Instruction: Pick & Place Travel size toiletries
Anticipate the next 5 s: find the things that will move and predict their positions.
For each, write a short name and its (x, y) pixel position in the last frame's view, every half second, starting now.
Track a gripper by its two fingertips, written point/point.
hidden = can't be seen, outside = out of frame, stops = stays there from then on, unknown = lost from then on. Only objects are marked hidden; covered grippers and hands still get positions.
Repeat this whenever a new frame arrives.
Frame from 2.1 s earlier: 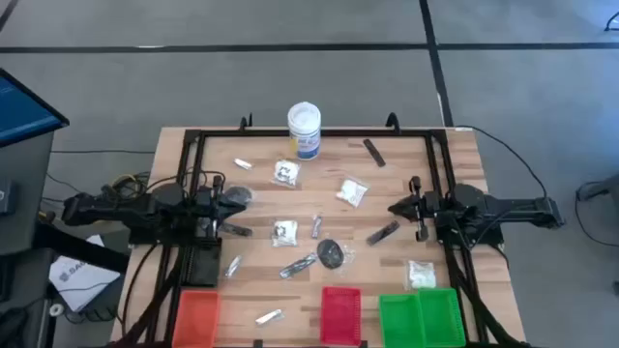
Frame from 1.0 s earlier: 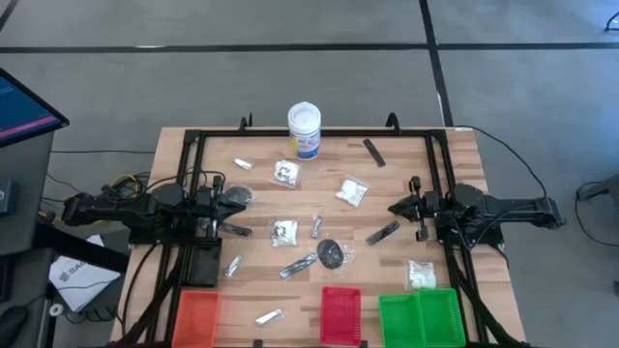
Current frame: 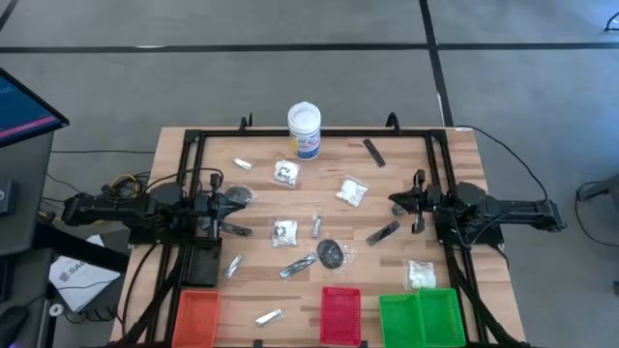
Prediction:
robot's left gripper: (246, 207)/(246, 207) (209, 171)/(209, 171) (186, 133)/(186, 133) (214, 112)/(214, 112) (233, 104)/(233, 104) (262, 122)/(262, 122) (276, 136)/(276, 136) (265, 133)/(265, 133) (276, 144)/(276, 144) (294, 158)/(294, 158) (296, 159)/(296, 160)
robot's right gripper: (389, 195)/(389, 195) (414, 155)/(414, 155) (456, 132)/(456, 132) (446, 119)/(446, 119) (420, 119)/(420, 119) (418, 116)/(418, 116) (380, 134)/(380, 134) (365, 149)/(365, 149) (360, 170)/(360, 170) (366, 181)/(366, 181) (365, 185)/(365, 185)

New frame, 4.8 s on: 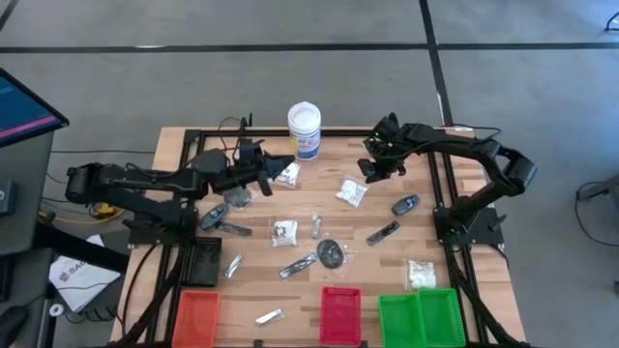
clear bag of white cotton balls: (353, 191) (353, 191) (353, 191) (353, 191) (353, 191) (353, 191) (353, 191) (349, 198) (351, 199) (346, 195) (334, 171)
robot's right gripper: (366, 183)/(366, 183) (362, 183)/(364, 183) (363, 177)/(369, 178) (359, 180)/(370, 180) (356, 175)/(364, 175) (354, 177)/(363, 177) (356, 180)/(365, 180) (351, 191)/(360, 190) (353, 191)/(356, 190) (351, 186)/(352, 186) (335, 162)/(335, 162)

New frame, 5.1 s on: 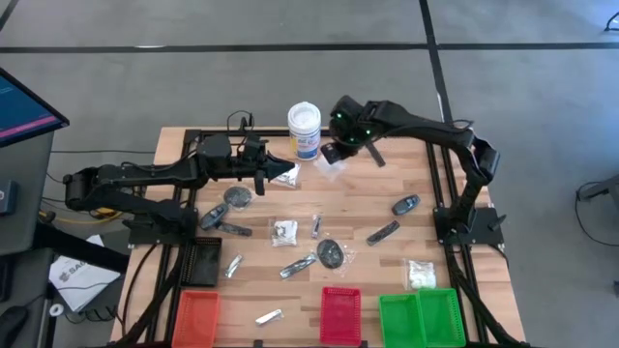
clear bag of white cotton balls: (331, 165) (318, 158) (315, 166) (314, 169) (313, 172) (310, 178) (306, 189) (307, 191) (308, 191) (301, 194) (299, 194)
robot's left gripper: (295, 165)/(295, 165) (294, 164)/(294, 165) (293, 164)/(293, 164) (293, 164)/(293, 164) (293, 164)/(293, 165) (292, 173)/(292, 173) (291, 170)/(292, 180) (291, 169)/(292, 182) (293, 178)/(292, 192) (294, 177)/(292, 191) (297, 183)/(296, 194)
robot's right gripper: (332, 158)/(332, 158) (323, 153)/(323, 153) (319, 160)/(319, 160) (318, 165)/(318, 165) (318, 167)/(318, 167) (316, 176)/(316, 176) (309, 183)/(309, 183) (313, 186)/(313, 186) (310, 190)/(310, 190) (303, 190)/(303, 190) (299, 190)/(299, 190)

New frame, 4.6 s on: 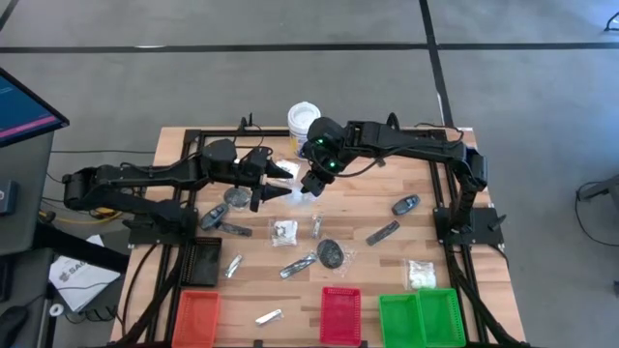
clear bag of white cotton balls: (300, 194) (299, 194) (297, 194) (296, 190) (296, 184) (295, 177) (293, 168) (291, 158) (298, 175) (307, 197) (310, 206)
robot's left gripper: (294, 177)/(292, 191) (297, 183)/(296, 193) (297, 187)/(296, 189) (296, 189)/(296, 189) (293, 188)/(293, 188) (292, 166)/(292, 166) (284, 149)/(284, 149) (283, 146)/(283, 146) (298, 170)/(298, 170) (311, 194)/(311, 194) (310, 197)/(310, 197)
robot's right gripper: (302, 191)/(302, 191) (299, 190)/(299, 190) (299, 190)/(299, 190) (300, 183)/(302, 180) (311, 166)/(312, 160) (327, 176)/(326, 168) (335, 195)/(334, 187) (330, 194)/(329, 191) (340, 168)/(340, 165) (331, 186)/(331, 178) (321, 200)/(322, 190)

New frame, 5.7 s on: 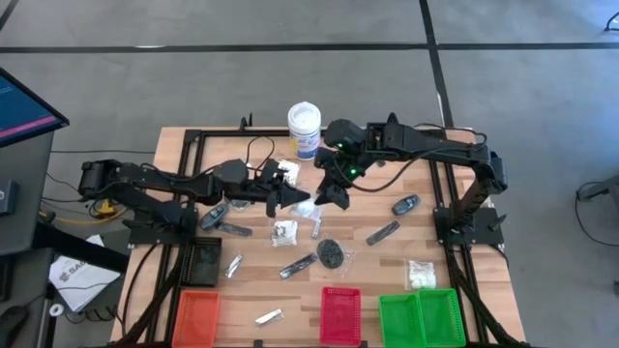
clear bag of white cotton balls: (309, 207) (309, 205) (326, 198) (370, 229) (415, 265) (424, 280) (434, 295) (441, 312) (440, 325) (441, 326) (440, 330)
robot's left gripper: (310, 196)/(310, 196) (310, 197)/(310, 197) (308, 190)/(307, 195) (306, 196)/(305, 204) (304, 214)/(303, 221) (300, 207)/(301, 212) (300, 207)/(301, 211) (299, 213)/(300, 219) stops
robot's right gripper: (316, 202)/(317, 194) (316, 195)/(316, 195) (329, 192)/(329, 192) (381, 212)/(381, 212) (426, 266)/(426, 266) (459, 290)/(459, 290) (459, 311)/(459, 311) (451, 319)/(451, 319) (452, 326)/(452, 326) (453, 326)/(453, 326) (447, 332)/(447, 332)

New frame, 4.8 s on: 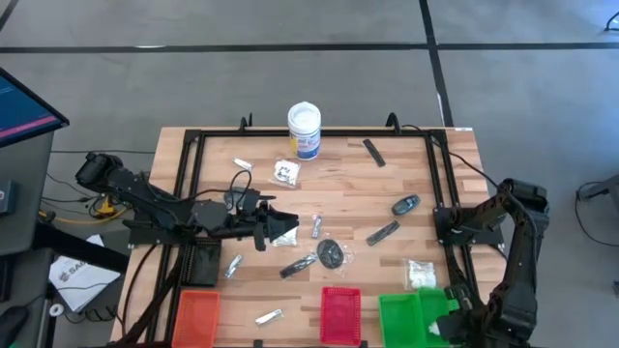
clear bag of white cotton balls: (441, 328) (439, 333) (441, 336) (443, 338) (444, 339) hidden hidden (448, 340) stops
robot's left gripper: (299, 217)/(299, 222) (299, 219)/(299, 225) (299, 219)/(299, 225) (299, 219)/(299, 225) (299, 220)/(299, 226) (299, 220)/(299, 226) (300, 215)/(300, 221) (301, 211)/(301, 216) (301, 204)/(302, 209) (307, 197)/(310, 201) (309, 177)/(312, 180)
robot's right gripper: (451, 330)/(451, 330) (446, 333)/(446, 333) outside outside/(450, 345) outside/(452, 338) (435, 331)/(432, 319) (407, 285)/(407, 285) (386, 262)/(386, 262) (382, 251)/(382, 250) (372, 234)/(372, 234) (364, 222)/(364, 222)

